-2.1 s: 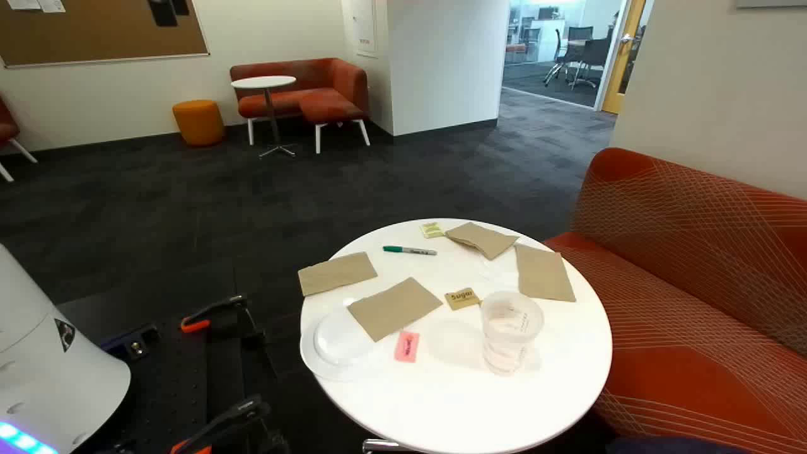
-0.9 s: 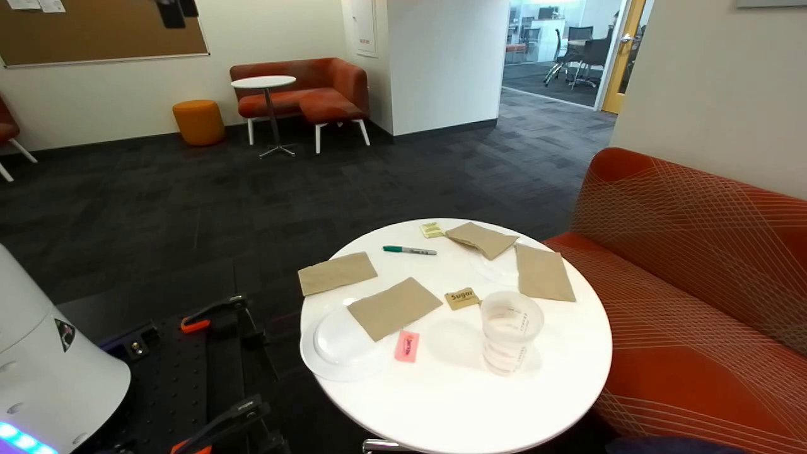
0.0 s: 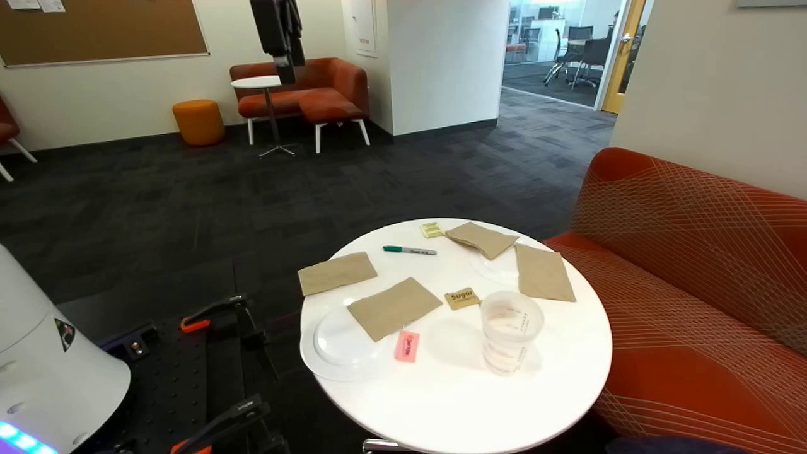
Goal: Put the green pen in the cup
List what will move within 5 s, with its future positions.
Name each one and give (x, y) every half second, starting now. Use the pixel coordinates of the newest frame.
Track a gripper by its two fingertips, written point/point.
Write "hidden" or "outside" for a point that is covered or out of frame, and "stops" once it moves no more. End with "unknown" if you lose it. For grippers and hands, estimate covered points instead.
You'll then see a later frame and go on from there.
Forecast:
gripper: (292, 82)/(300, 65) (318, 120)/(327, 102) (330, 148)/(340, 129) (336, 179)/(346, 160) (334, 194)/(344, 175) (334, 195)/(344, 176) (359, 204)/(366, 183) (385, 217)/(390, 197) (397, 232)/(401, 213) (405, 244)/(408, 223) (408, 254)/(412, 233)

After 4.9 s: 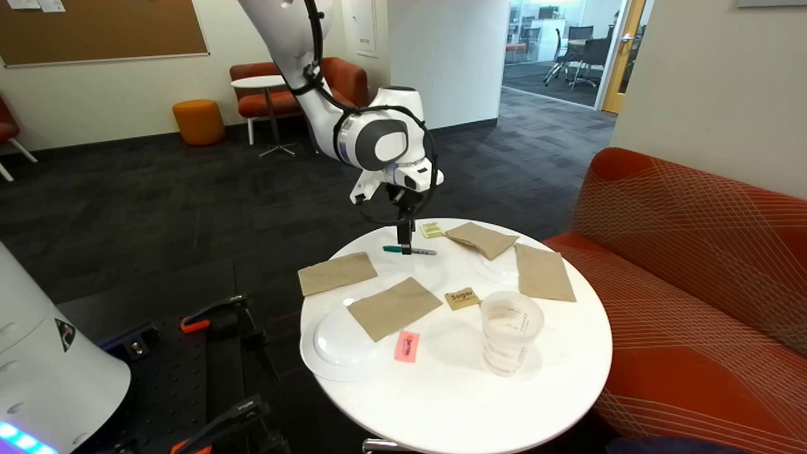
green pen: (410, 250) (410, 250) (410, 250) (411, 249) (410, 245) (404, 230) (402, 210) (407, 190) (409, 170) (402, 155) (399, 154)
gripper: (408, 252)/(411, 231) (408, 257)/(412, 236) (410, 259)/(414, 237) (416, 256)/(418, 244) (419, 251)/(420, 247) (413, 238)/(413, 236) (410, 212)/(410, 210) (418, 193)/(418, 191) (422, 170)/(422, 168) (417, 158)/(416, 156) (414, 159)/(413, 156)

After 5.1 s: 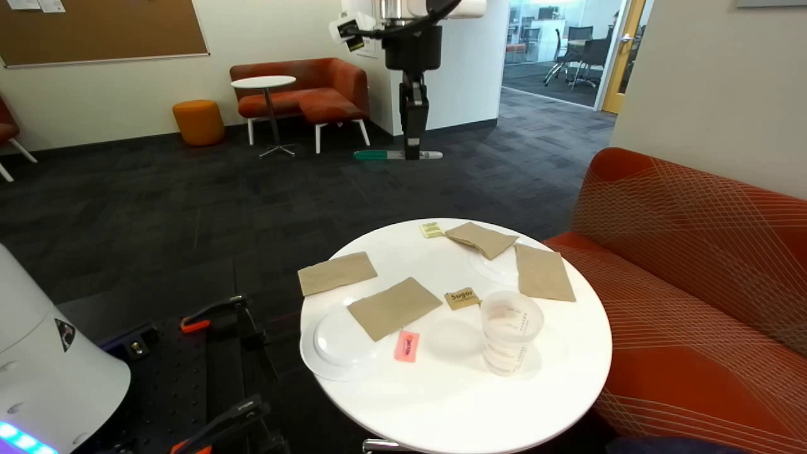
green pen: (398, 155) (410, 157) (425, 168) (435, 172) (440, 169) (447, 159) (454, 149) (475, 147) (503, 152) (518, 182) (525, 205)
gripper: (414, 159)/(413, 156) (424, 159)/(424, 157) (436, 170)/(438, 167) (441, 174)/(446, 172) (441, 171)/(448, 170) (442, 163)/(451, 162) (453, 148)/(463, 148) (478, 142)/(487, 143) (507, 143)/(516, 144) (524, 177)/(534, 176) (525, 204)/(534, 203)

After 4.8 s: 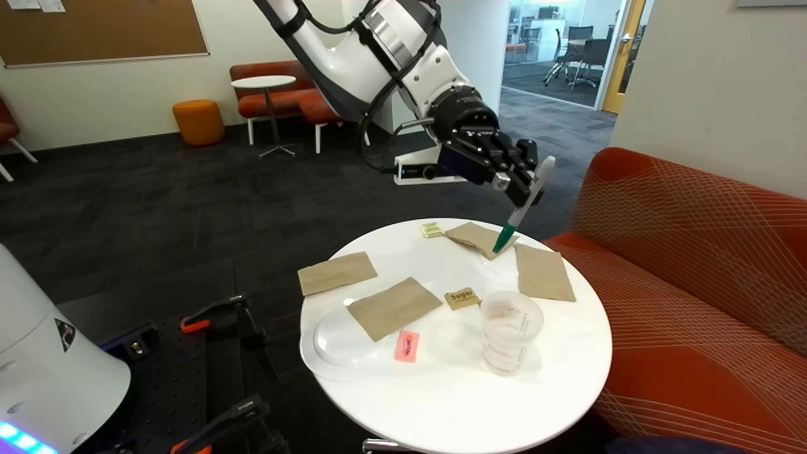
green pen: (525, 204) (525, 206) (536, 216) (544, 229) (541, 238) (538, 248) (534, 261) (531, 273) (526, 286) (520, 298) (513, 316)
gripper: (525, 202)/(535, 201) (526, 204)/(535, 203) (537, 214)/(546, 213) (546, 226)/(553, 224) (543, 236)/(550, 234) (539, 246)/(546, 244) (535, 259)/(541, 257) (533, 269)/(539, 267) (528, 281)/(534, 280) (518, 293)/(524, 292) (510, 300)/(526, 296)

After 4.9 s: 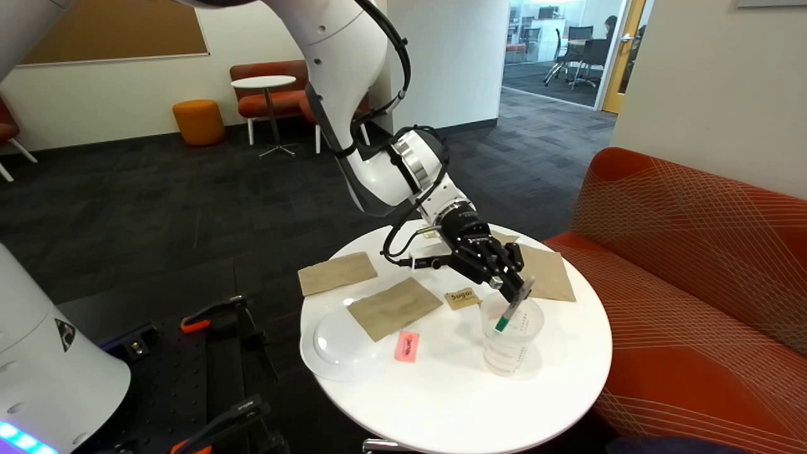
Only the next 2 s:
green pen: (514, 306) (510, 341) stops
gripper: (514, 299)/(524, 297) (499, 294)/(533, 287) (505, 255)/(551, 245) (512, 204)/(563, 195) (506, 155)/(562, 149)

